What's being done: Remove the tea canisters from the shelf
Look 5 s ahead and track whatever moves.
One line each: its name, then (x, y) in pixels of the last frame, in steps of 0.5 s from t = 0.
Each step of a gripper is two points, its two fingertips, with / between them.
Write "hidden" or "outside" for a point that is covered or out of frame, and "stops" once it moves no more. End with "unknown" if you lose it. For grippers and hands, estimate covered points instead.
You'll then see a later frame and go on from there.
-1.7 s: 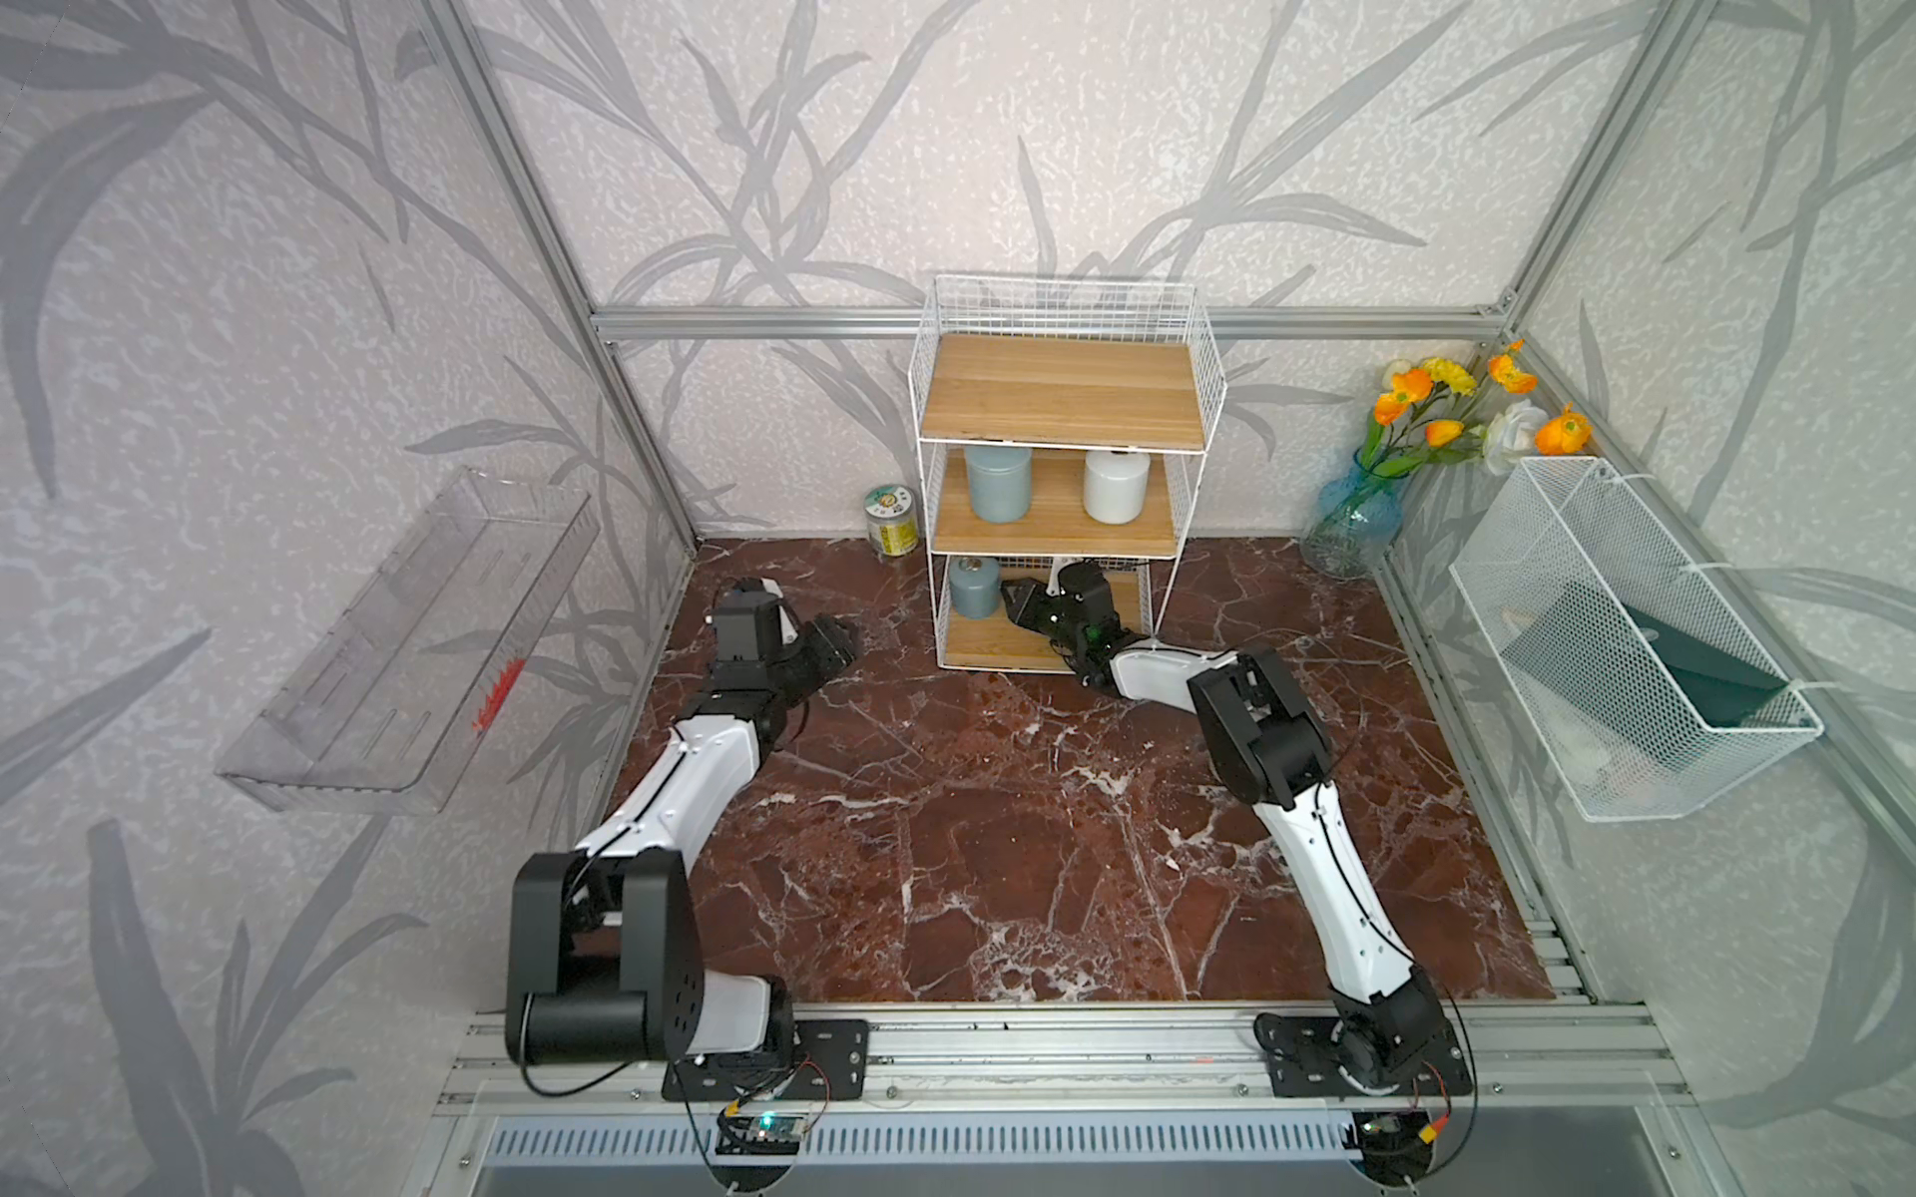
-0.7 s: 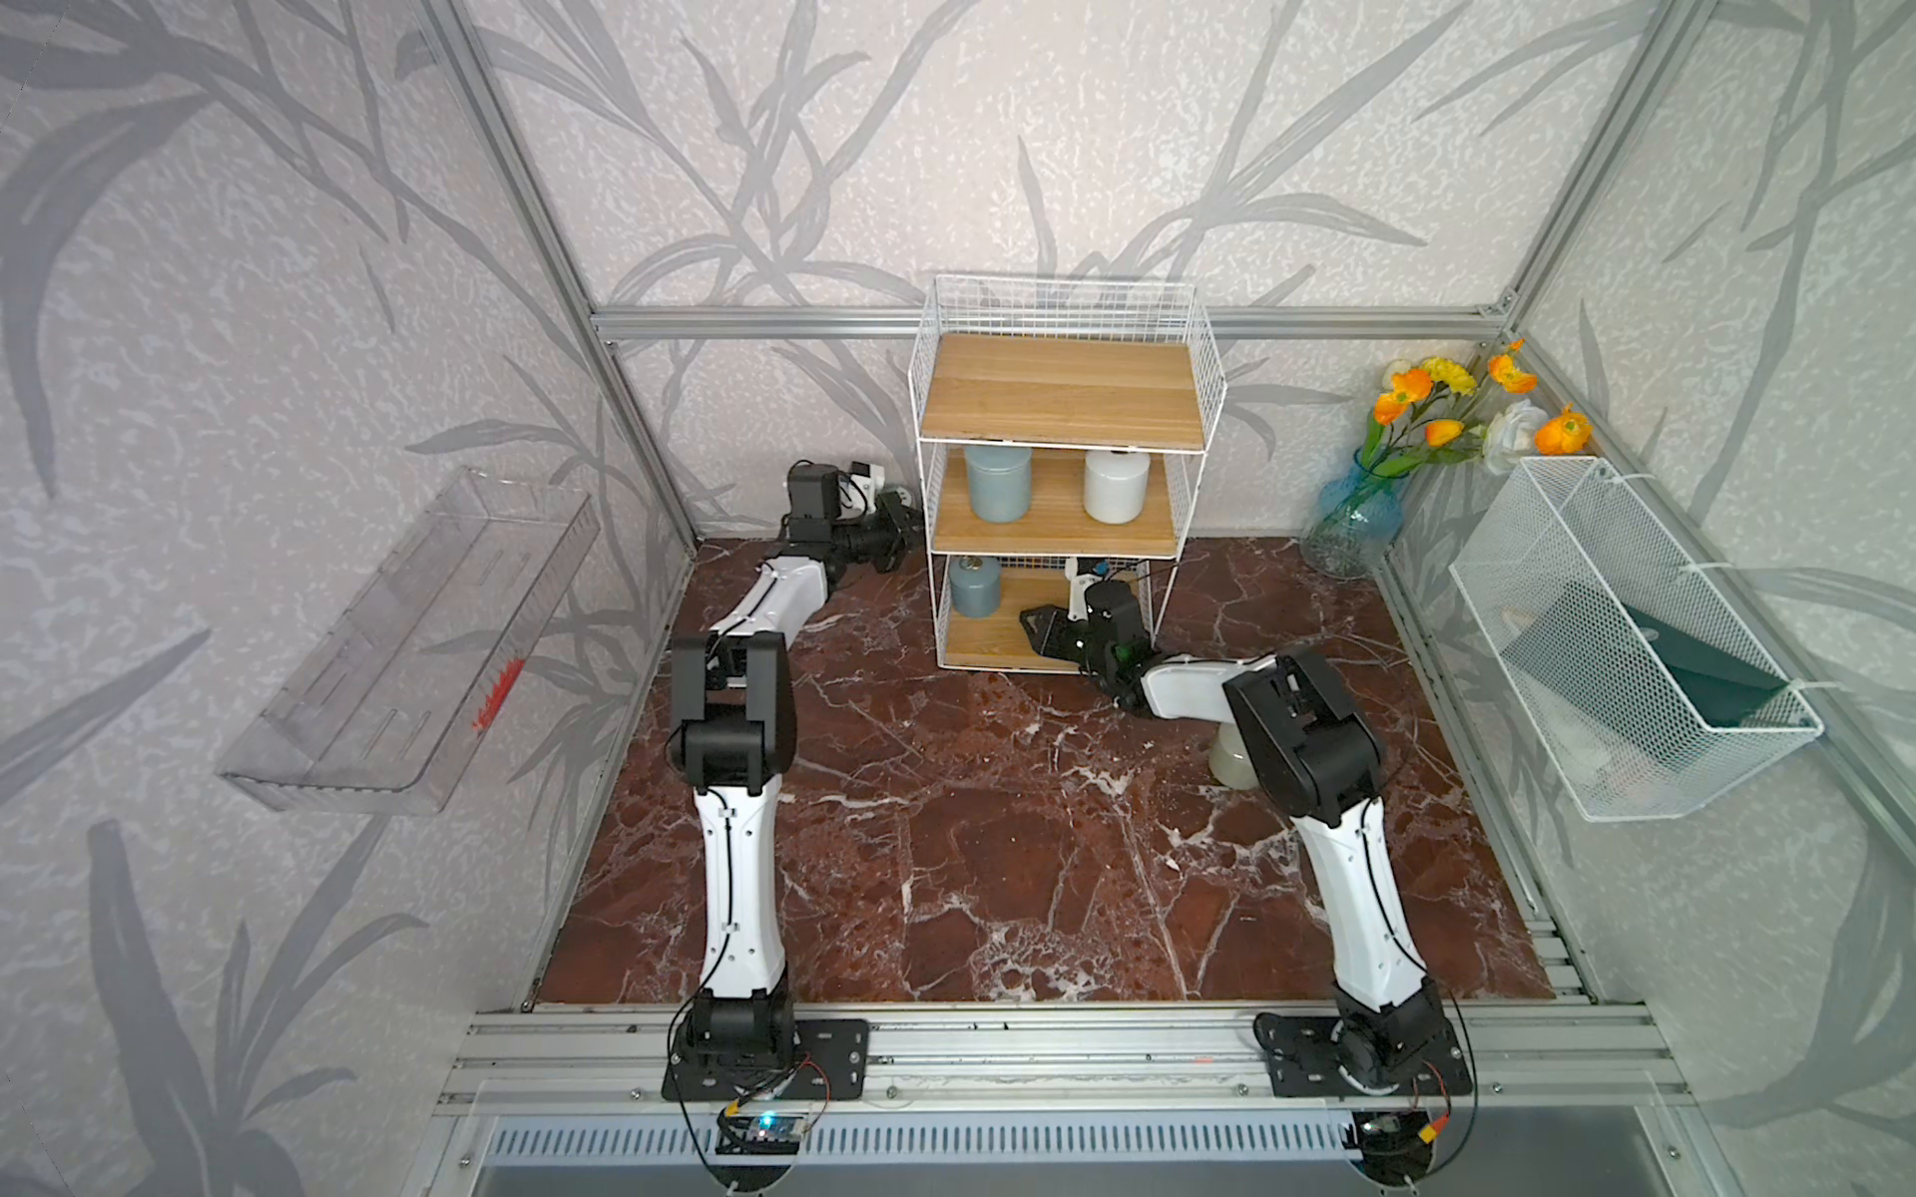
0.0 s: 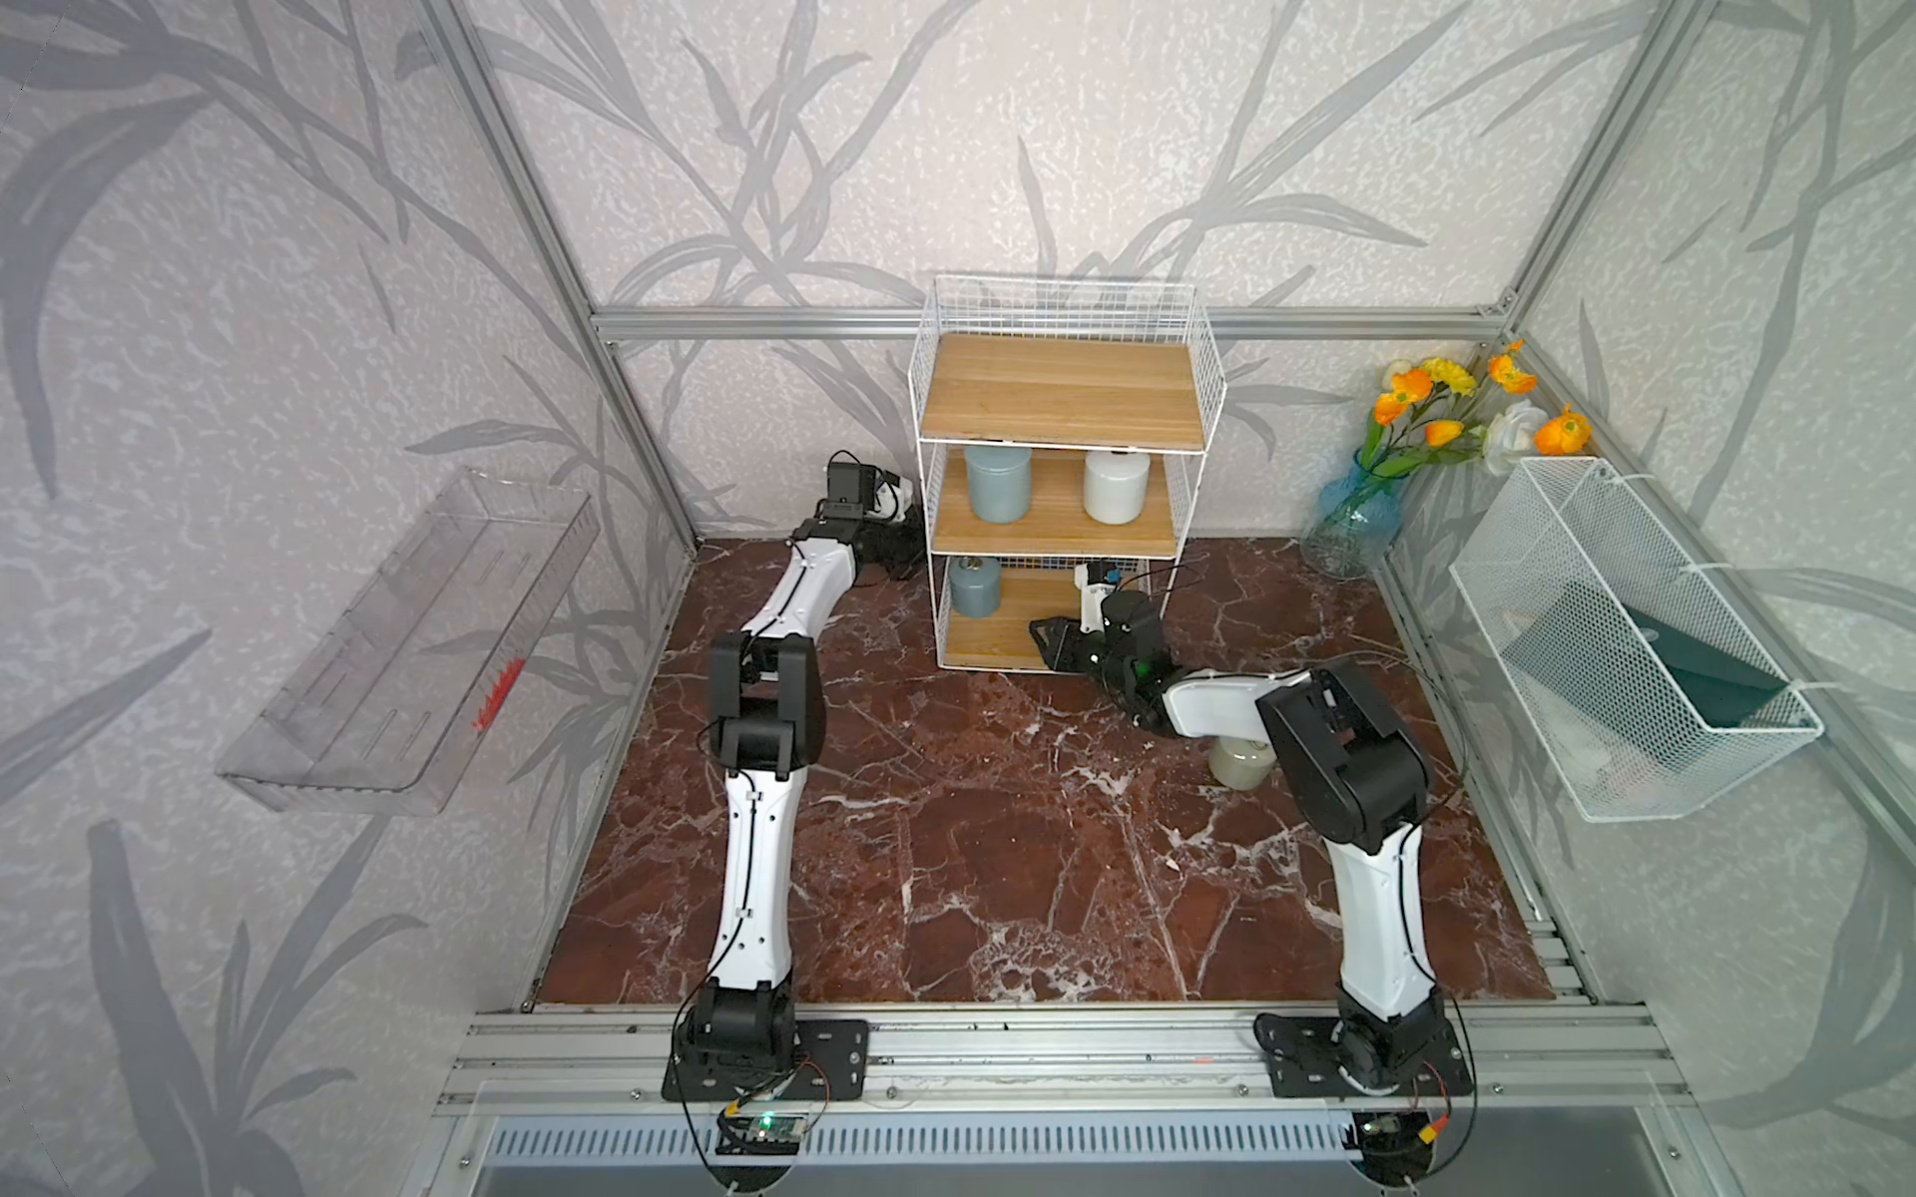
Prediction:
small blue tea canister: (973, 587) (978, 589) (1007, 608) (1012, 618) (1012, 619) (1010, 616) (1011, 617) (1005, 635) (1003, 643) stops
robot's left gripper: (959, 543)/(960, 542) (960, 550)/(961, 549) (987, 586)/(988, 585) (979, 603)/(980, 602) (950, 578)/(953, 575) (969, 553)/(972, 549) (986, 567)/(990, 563) (987, 573)/(991, 569) (975, 574)/(982, 566) (939, 564)/(947, 555) (914, 614)/(923, 604)
robot's right gripper: (1030, 626)/(1044, 628) (1031, 628)/(1045, 629) (1032, 625)/(1047, 626) (1041, 610)/(1057, 612) (1035, 582)/(1052, 584) (1019, 573)/(1036, 573) (1017, 585)/(1033, 585) (1008, 607)/(1024, 605) (996, 640)/(1052, 631) (979, 652)/(1041, 633) (966, 647)/(1027, 627)

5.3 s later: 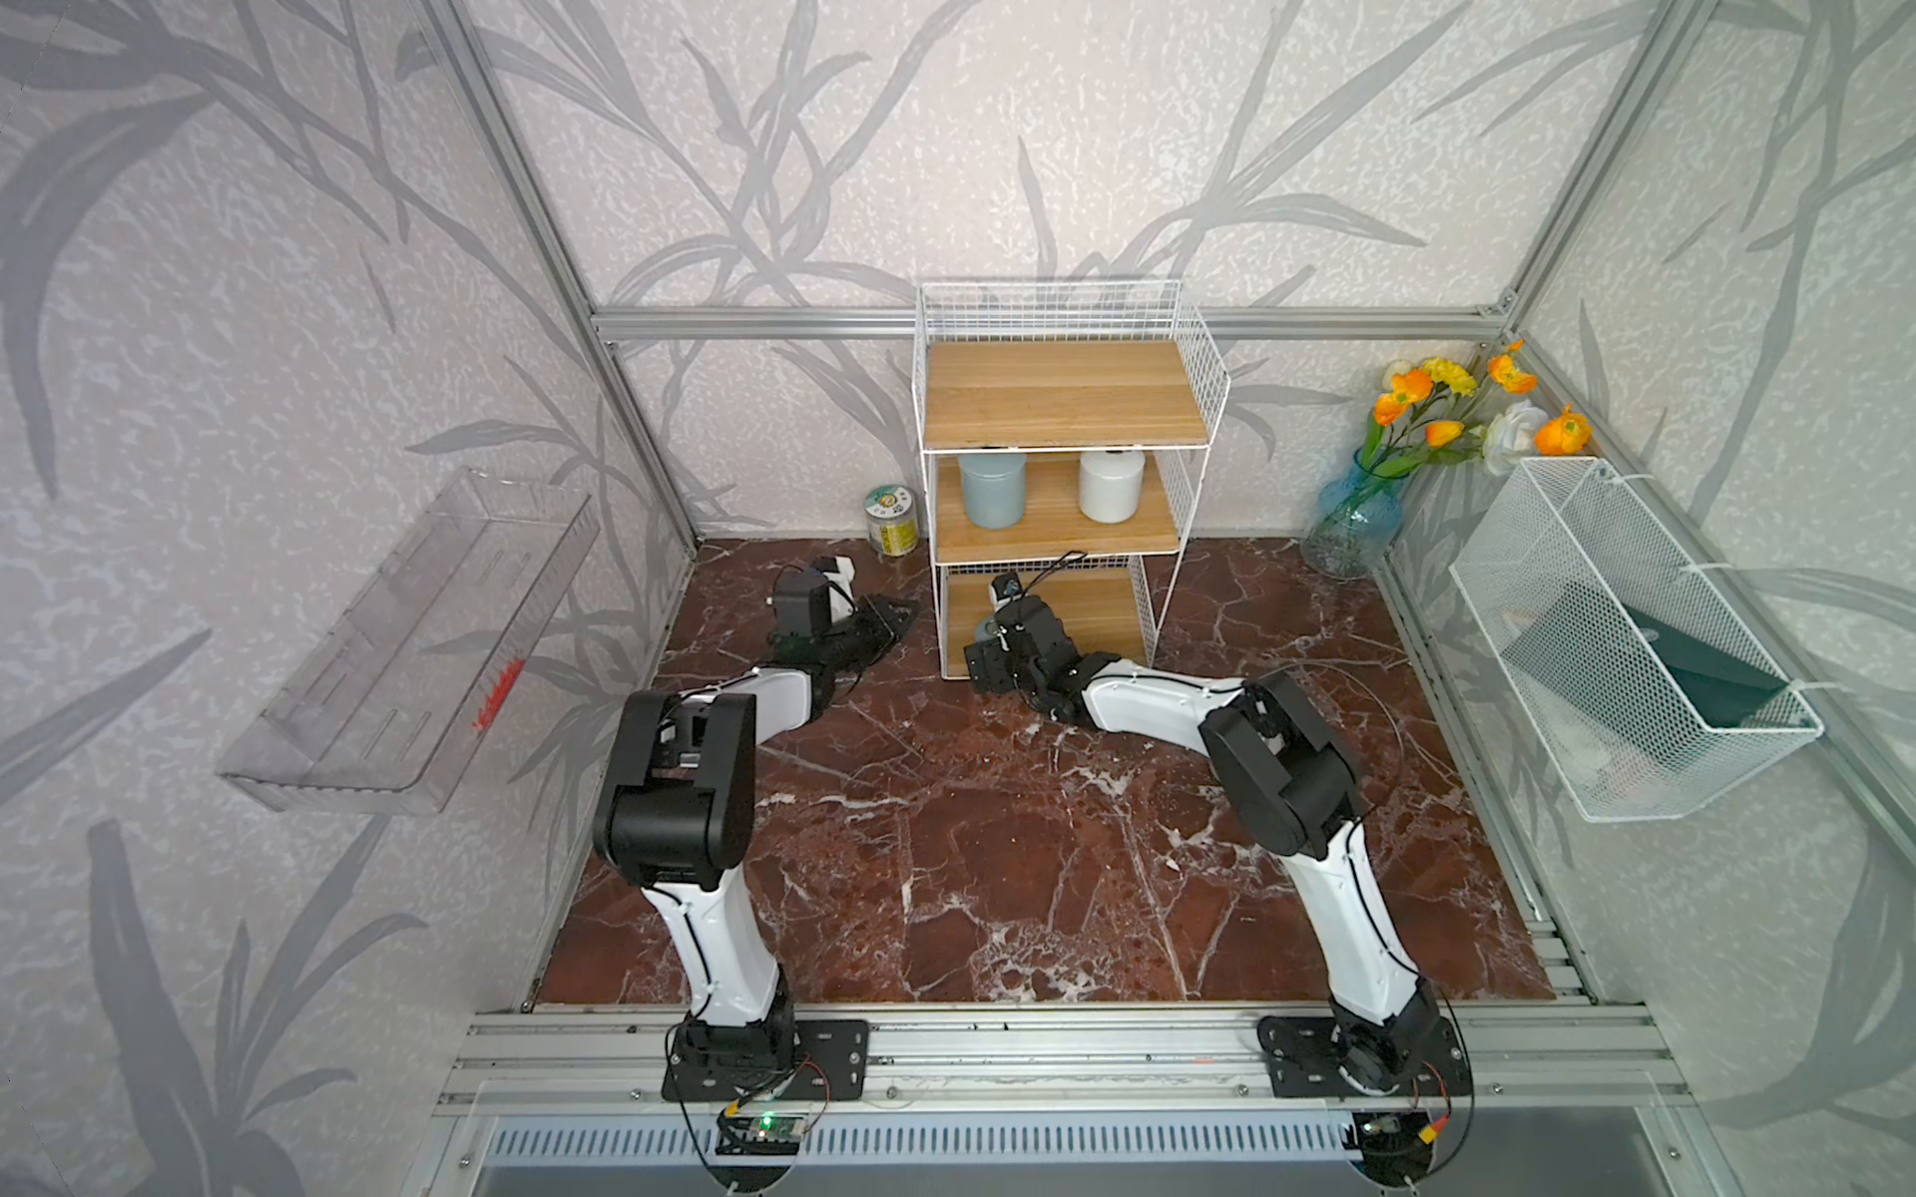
small blue tea canister: (994, 649) (997, 649) (1012, 670) (1080, 719) (1133, 757) (1143, 769) stops
robot's left gripper: (910, 616)/(919, 606) (906, 624)/(916, 614) (903, 625)/(913, 615) (896, 617)/(907, 608) (894, 636)/(905, 627) (888, 646)/(902, 636) (899, 656)/(917, 646) (920, 642)/(943, 634) (945, 599)/(958, 596) (1021, 581)/(1029, 579) (1030, 562)/(1042, 560)
robot's right gripper: (970, 653)/(1029, 634) (972, 642)/(1021, 628) (990, 660)/(1040, 645) (1054, 715)/(1111, 698) (1112, 750)/(1172, 741) (1115, 760)/(1173, 756) (1113, 765)/(1183, 764) (1113, 745)/(1184, 742) (1168, 656)/(1190, 658) (1170, 570)/(1181, 572) (1111, 537)/(1148, 544)

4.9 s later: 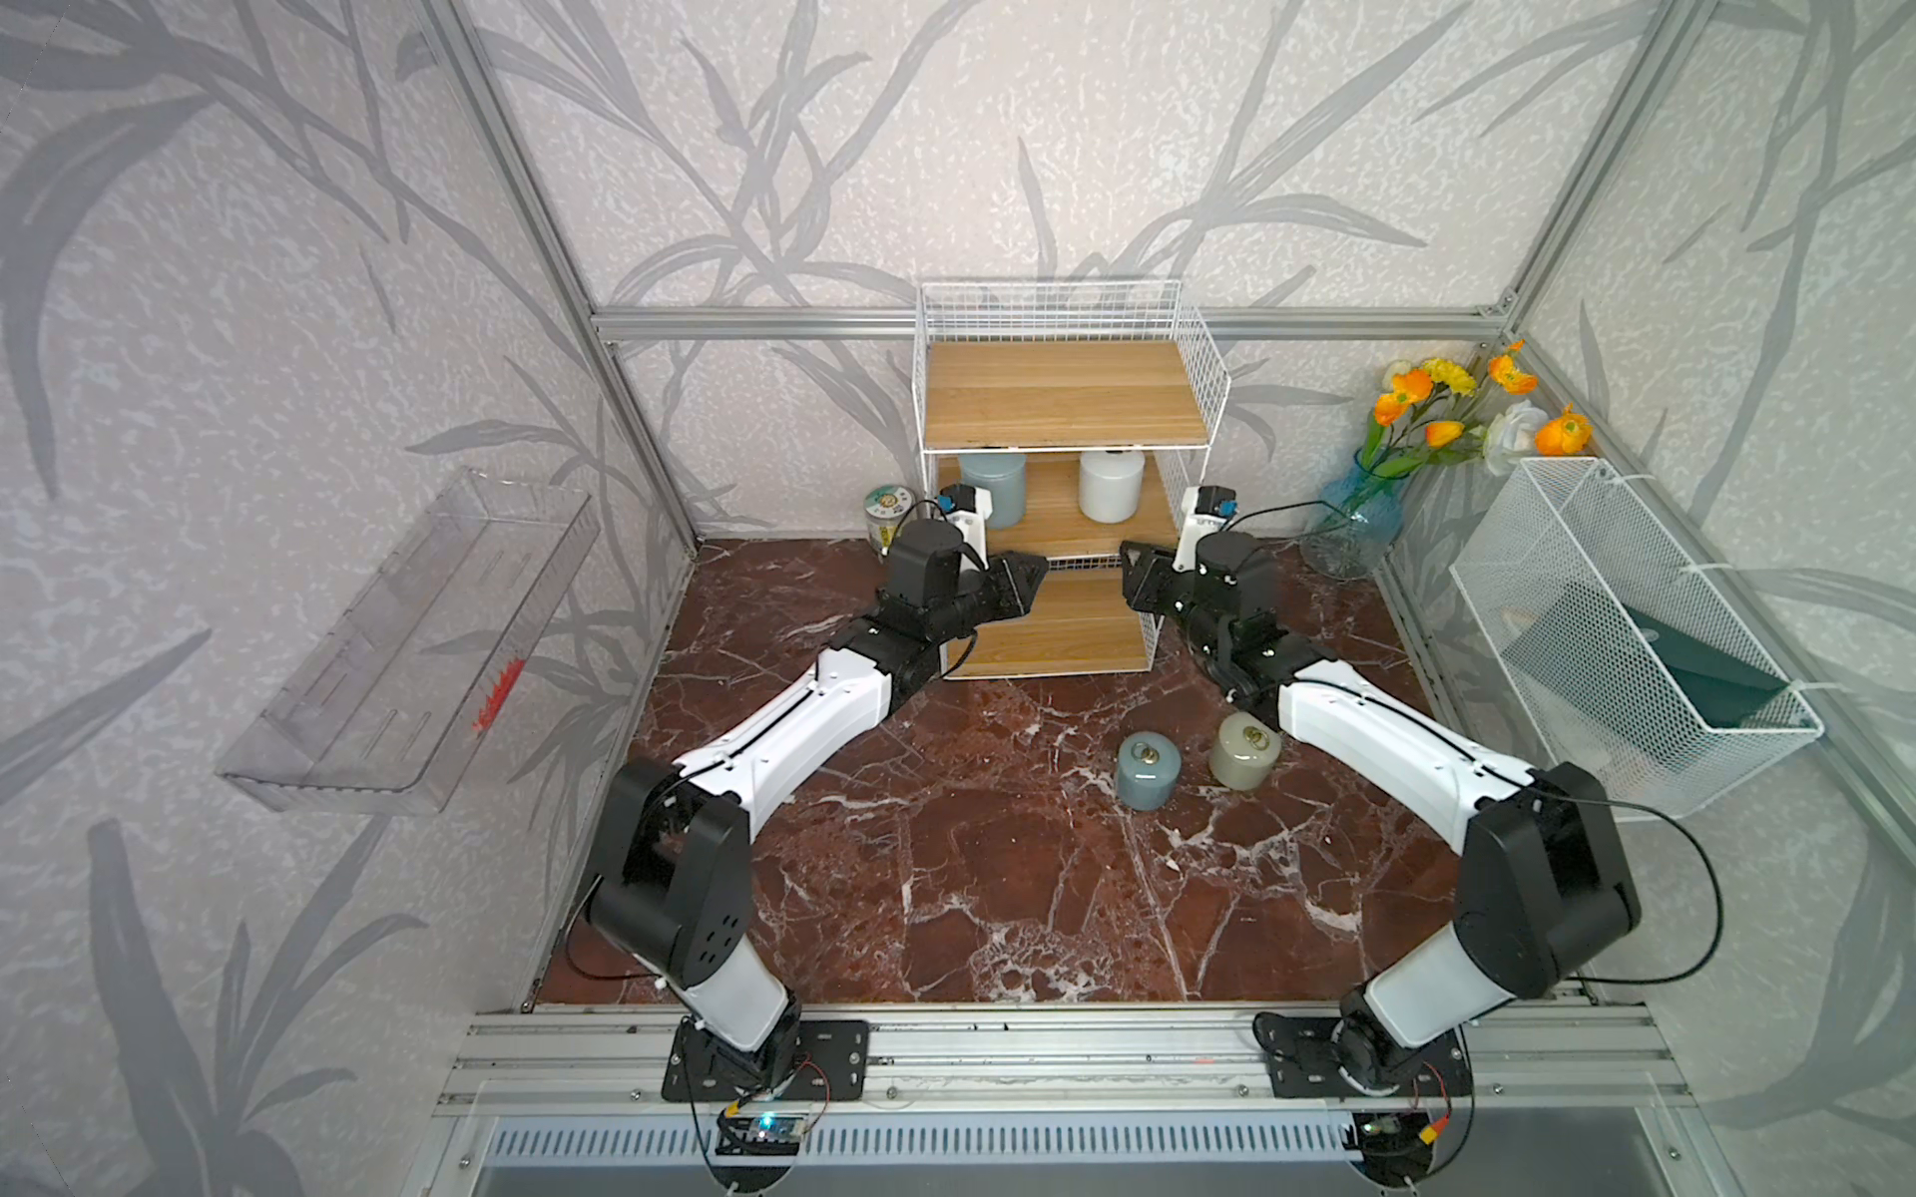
robot's left gripper: (1036, 565)/(1046, 563) (985, 571)/(1005, 569) (976, 582)/(998, 580) (967, 589)/(992, 587) (963, 595)/(989, 593) (961, 600)/(987, 598) (953, 603)/(982, 600) (952, 603)/(981, 600) (950, 609)/(980, 606) stops
robot's right gripper: (1123, 545)/(1150, 551) (1034, 541)/(1103, 535) (1015, 538)/(1094, 522) (1027, 524)/(1110, 513) (1057, 515)/(1139, 510) (1078, 501)/(1158, 499) (1059, 477)/(1139, 473) (1061, 470)/(1140, 468) (1075, 470)/(1153, 473) (1076, 491)/(1153, 491) (1066, 479)/(1143, 476)

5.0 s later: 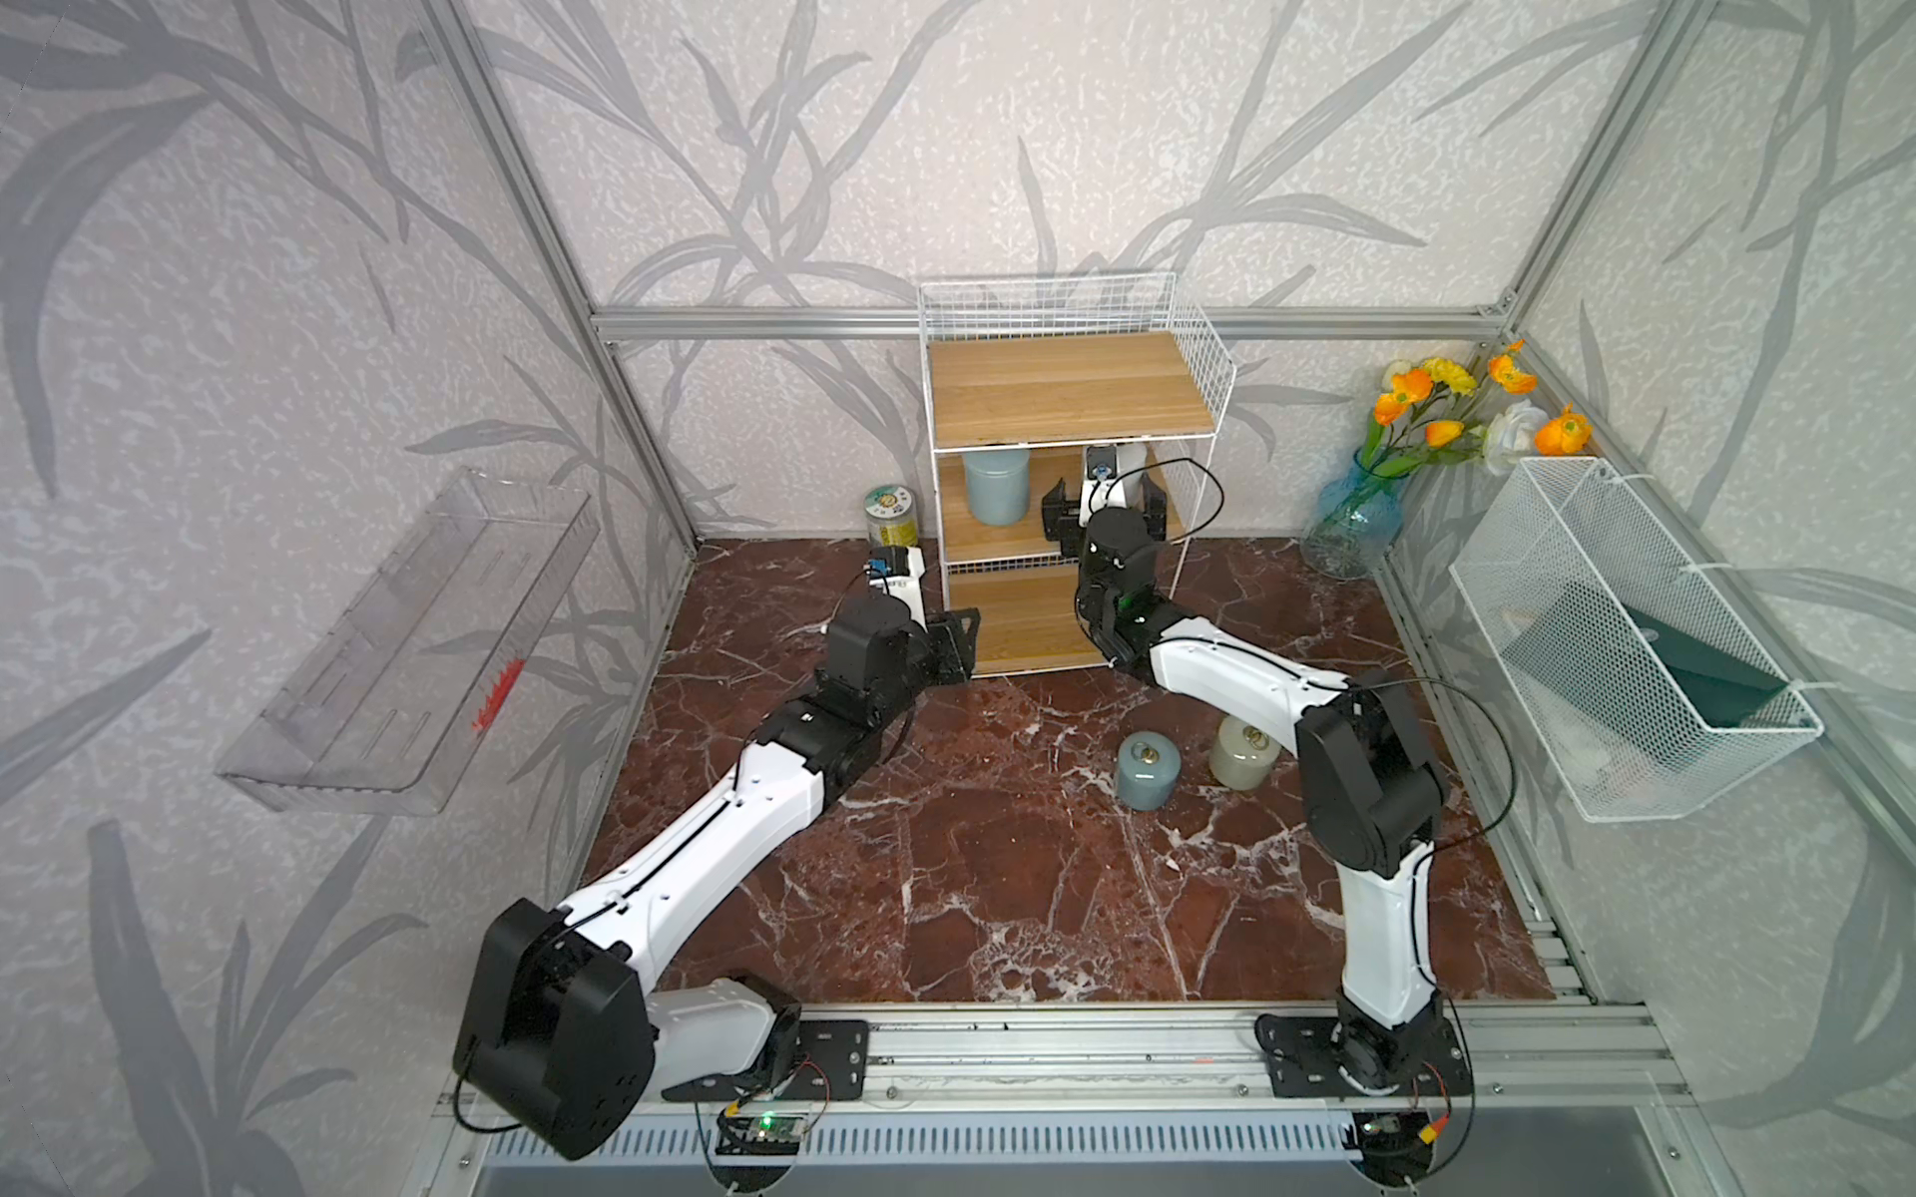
white tea canister: (1114, 476) (1114, 476) (1117, 467) (1118, 468) (1122, 475) (1123, 493) (1120, 499) (1118, 511) (1115, 535) (1081, 597) (1038, 684)
robot's left gripper: (946, 617)/(976, 614) (942, 616)/(972, 613) (941, 620)/(971, 616) (939, 625)/(969, 621) (941, 628)/(970, 624) (943, 635)/(971, 631) (946, 635)/(974, 630) (947, 636)/(975, 631) (948, 639)/(976, 635) (945, 639)/(973, 634) (888, 630)/(923, 624)
robot's right gripper: (1066, 480)/(1142, 476) (1078, 475)/(1153, 474) (1078, 463)/(1147, 464) (1086, 462)/(1144, 463) (1094, 471)/(1152, 473) (1088, 497)/(1148, 495) (1085, 507)/(1146, 502) (1084, 515)/(1146, 510) (1086, 540)/(1148, 532) (1055, 597)/(1118, 580) (1001, 715)/(1059, 688)

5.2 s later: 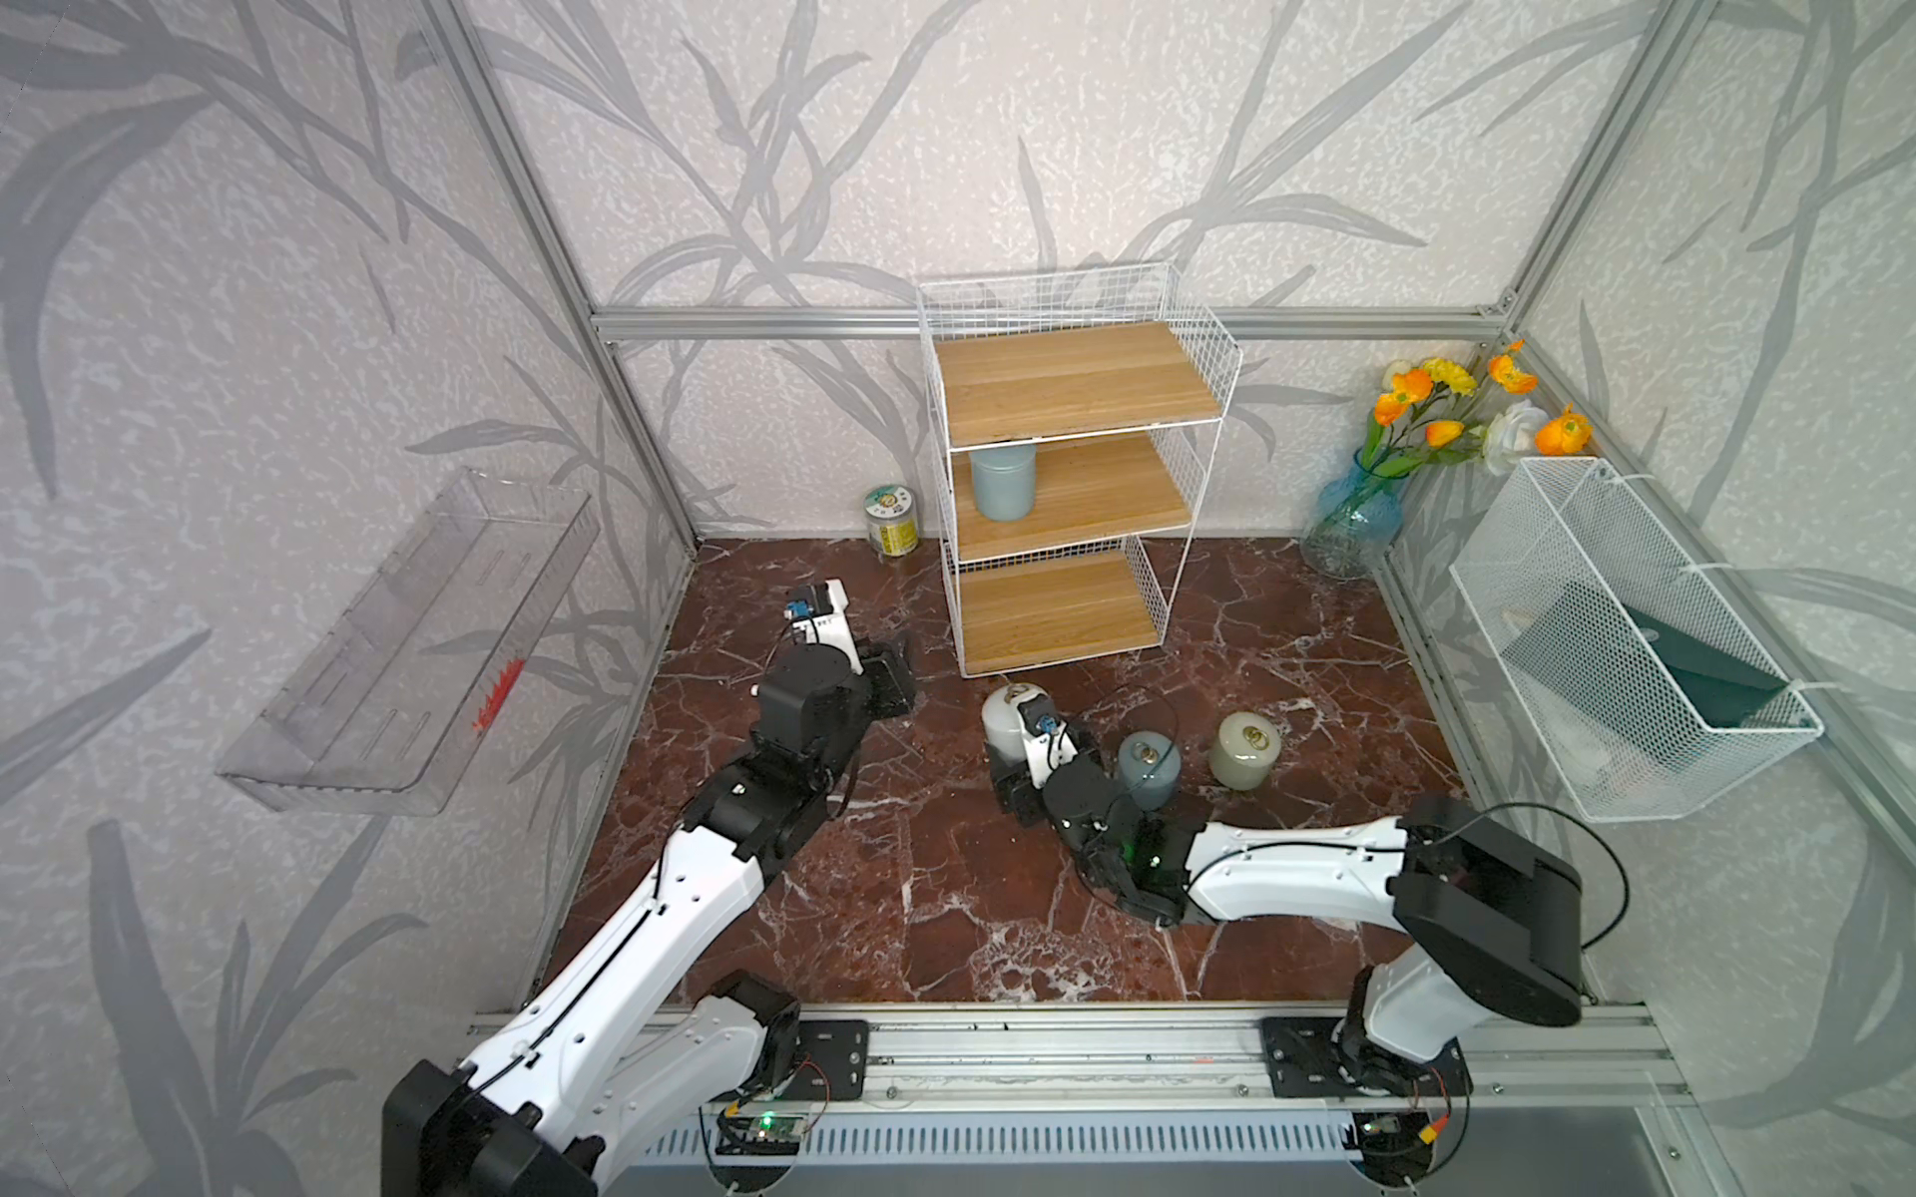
white tea canister: (1018, 724) (994, 756) (981, 759) (989, 781) (999, 797) stops
robot's left gripper: (870, 641)/(907, 633) (864, 649)/(901, 640) (859, 649)/(897, 641) (856, 653)/(894, 645) (854, 664)/(891, 654) (854, 666)/(891, 656) (853, 666)/(894, 655) (848, 663)/(889, 651) (837, 661)/(878, 648) stops
robot's right gripper: (990, 743)/(1046, 716) (969, 781)/(1021, 752) (957, 783)/(1008, 756) (963, 804)/(1016, 778) (971, 821)/(1028, 799) (982, 835)/(1049, 809) (965, 780)/(1041, 749) (985, 653)/(1060, 630) (964, 568)/(1038, 544) (977, 535)/(1052, 514) (977, 512)/(1049, 494)

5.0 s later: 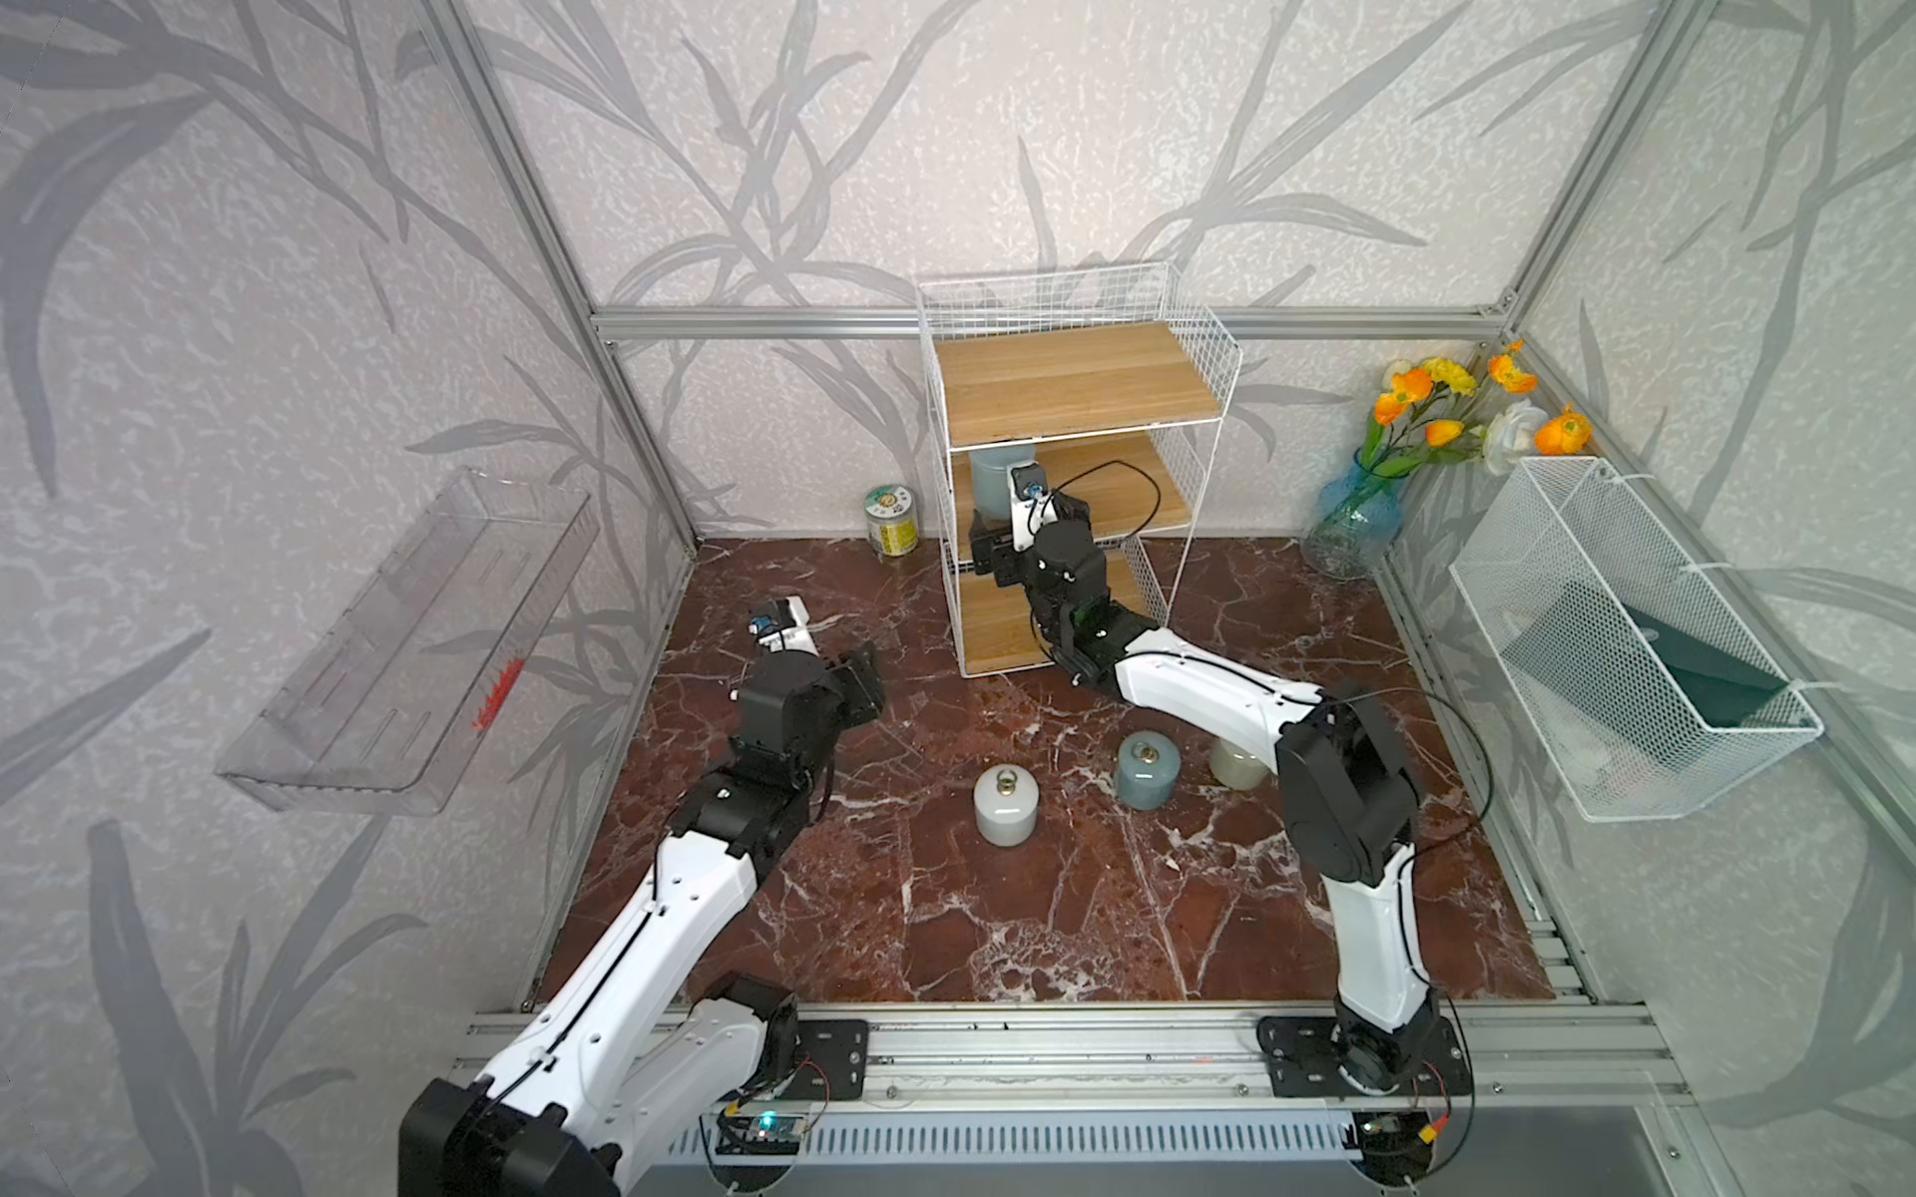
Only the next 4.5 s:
large pale blue tea canister: (1003, 479) (1003, 479) (1003, 479) (1004, 480) (1014, 493) (1021, 553) (982, 671) (907, 782) (831, 811) (815, 813)
robot's left gripper: (830, 661)/(871, 647) (826, 661)/(867, 647) (825, 662)/(866, 647) (825, 663)/(866, 648) (827, 663)/(868, 648) (835, 661)/(875, 646) (830, 661)/(870, 647) (737, 708)/(783, 684) (683, 743)/(732, 710) (680, 749)/(731, 715)
robot's right gripper: (977, 512)/(1049, 494) (965, 487)/(1037, 469) (965, 477)/(1035, 462) (971, 469)/(1031, 455) (983, 486)/(1044, 473) (996, 543)/(1058, 522) (962, 670)/(1024, 629) (876, 817)/(929, 763) (802, 834)/(852, 781) (792, 838)/(838, 787)

